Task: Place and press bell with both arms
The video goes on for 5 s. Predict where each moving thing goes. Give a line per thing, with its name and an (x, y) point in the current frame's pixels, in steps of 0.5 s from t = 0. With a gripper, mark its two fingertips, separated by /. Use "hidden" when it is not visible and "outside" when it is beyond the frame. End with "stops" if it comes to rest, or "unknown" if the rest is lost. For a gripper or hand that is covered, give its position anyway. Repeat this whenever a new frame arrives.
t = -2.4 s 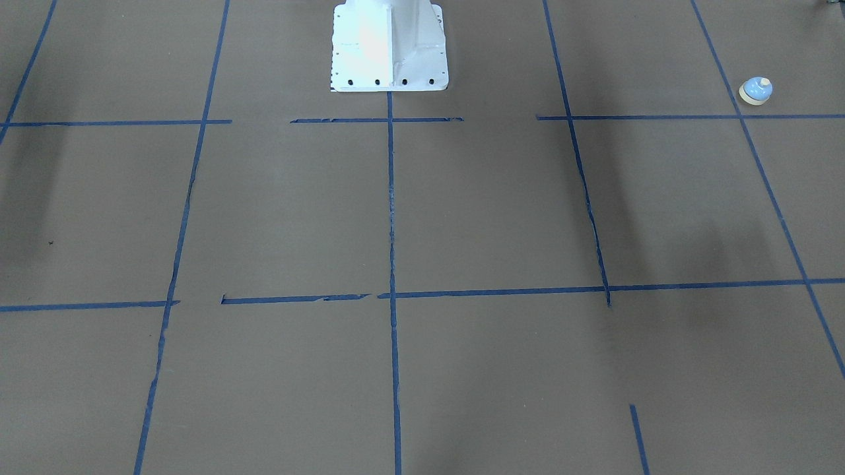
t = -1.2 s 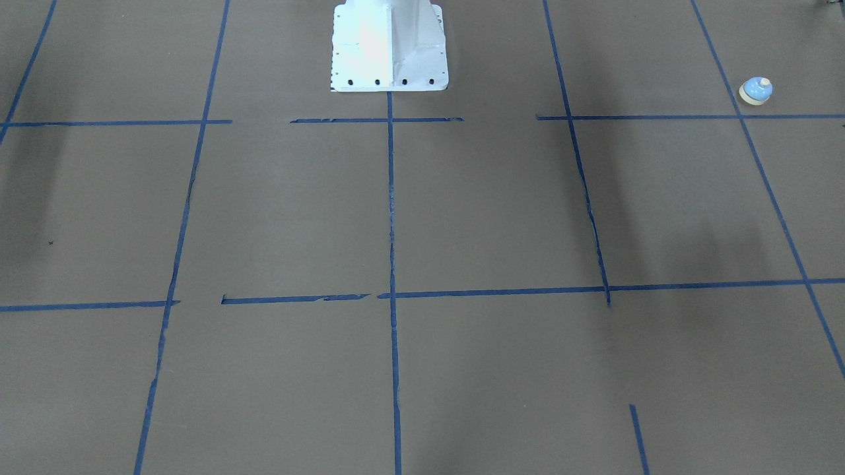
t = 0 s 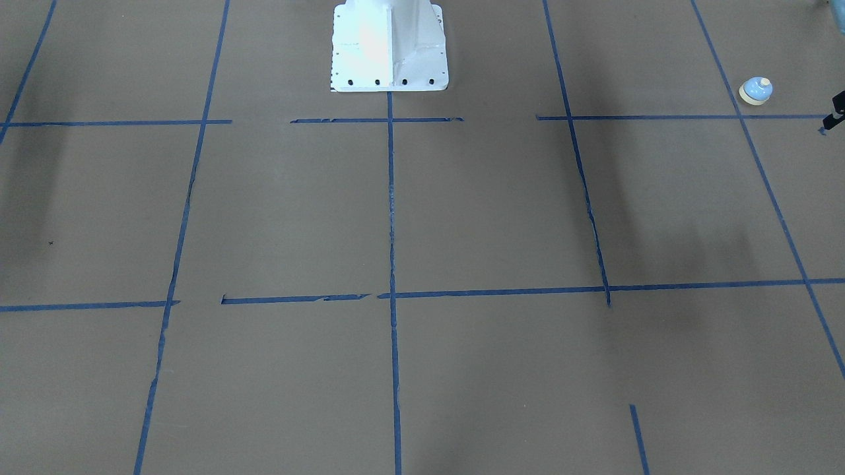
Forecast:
light blue bell: (755, 91) (755, 91) (755, 91) (755, 91) (755, 91) (755, 91) (755, 91) (752, 92) (711, 106) (669, 121) (575, 160)
robot's left gripper: outside/(828, 126) (810, 140)/(766, 132) (797, 107)/(758, 102) (781, 97)/(743, 91) (783, 93)/(746, 88) (783, 90)/(746, 85) (780, 90)/(744, 85) (778, 92)/(743, 86) (758, 96)/(734, 90) (697, 110)/(674, 103) (590, 151)/(566, 146)

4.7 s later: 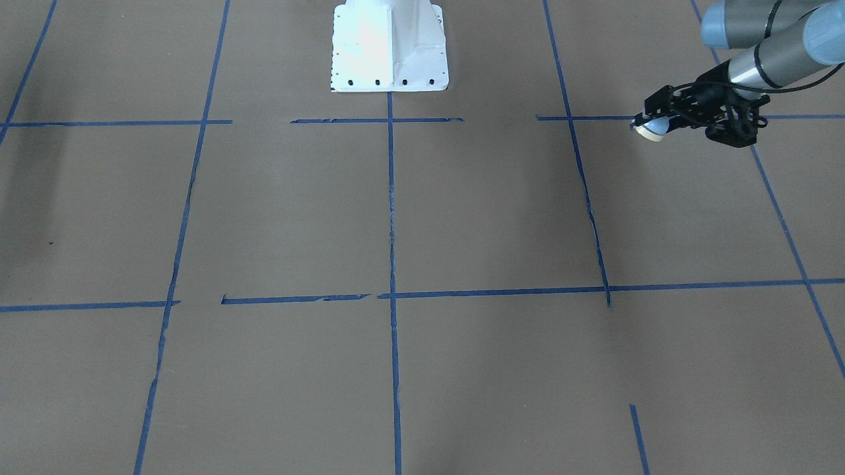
light blue bell: (652, 127) (519, 183) (395, 237) (393, 246) (391, 255) stops
robot's left gripper: (659, 129)/(635, 122) (537, 178)/(511, 175) (411, 233)/(379, 235) (392, 244)/(360, 249) (404, 244)/(373, 251) (409, 248)/(374, 256) (416, 246)/(370, 255) (462, 216)/(415, 220) (523, 195)/(477, 196) (584, 187)/(539, 185) (592, 188)/(547, 186)
robot's right gripper: outside outside outside outside outside outside outside (36, 195)/outside (239, 218)/(195, 229) (368, 213)/(347, 214) (394, 224)/(394, 224)

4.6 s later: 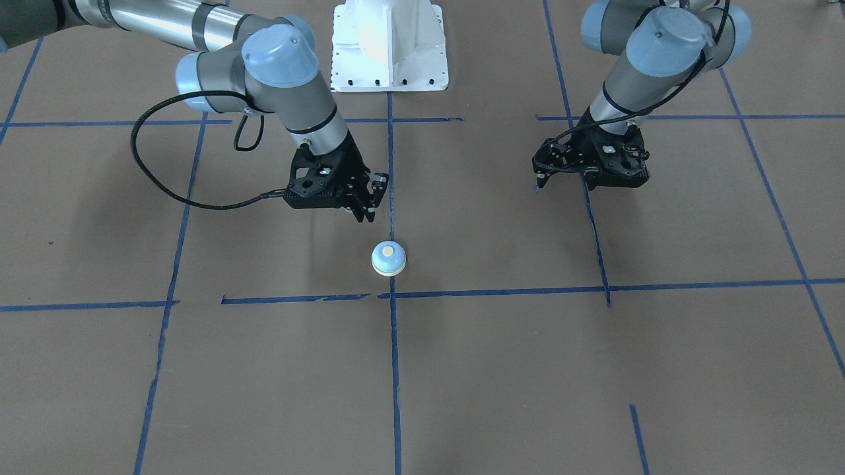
robot's left gripper: (587, 187)/(541, 185) (592, 188)/(547, 186) (592, 187)/(546, 184) (592, 186)/(547, 184) (594, 185)/(548, 183) (596, 185)/(551, 183) (635, 189)/(587, 186) (744, 174)/(695, 165) outside/(801, 134) outside/(844, 127) outside/(842, 125)
robot's right gripper: (377, 213)/(357, 214) (394, 226)/(394, 226) (387, 239)/(387, 239) (386, 246)/(386, 246) (387, 247)/(387, 247) (369, 243)/(369, 243) (191, 224)/(191, 224) outside outside outside outside

